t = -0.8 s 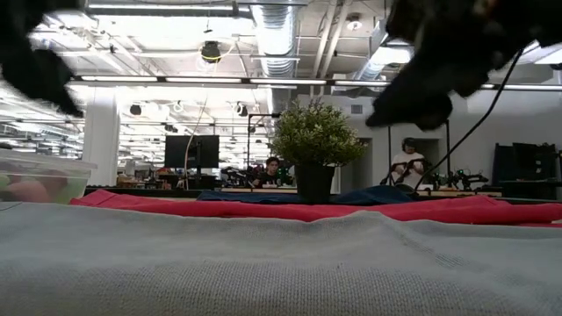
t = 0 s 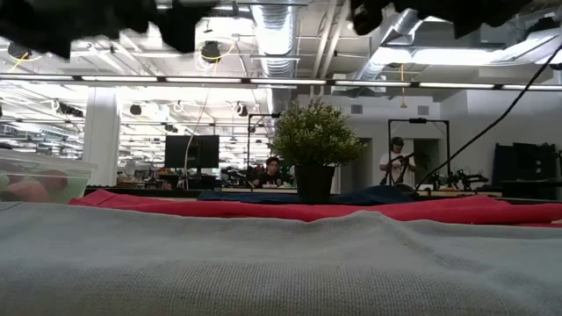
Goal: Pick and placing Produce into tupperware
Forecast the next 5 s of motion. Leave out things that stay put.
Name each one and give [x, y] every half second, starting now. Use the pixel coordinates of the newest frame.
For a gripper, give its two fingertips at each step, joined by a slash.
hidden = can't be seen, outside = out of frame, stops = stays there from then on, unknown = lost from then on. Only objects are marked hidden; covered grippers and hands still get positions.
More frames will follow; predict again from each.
robot's left gripper: outside [173, 44]/[151, 22] [143, 37]/[113, 13] [136, 64]/[103, 45] [135, 58]/[100, 44] [143, 73]/[117, 57] stops
robot's right gripper: outside outside [504, 0]/[474, 19] [484, 63]/[460, 72] [466, 73]/[448, 79] [461, 77]/[445, 84] stops

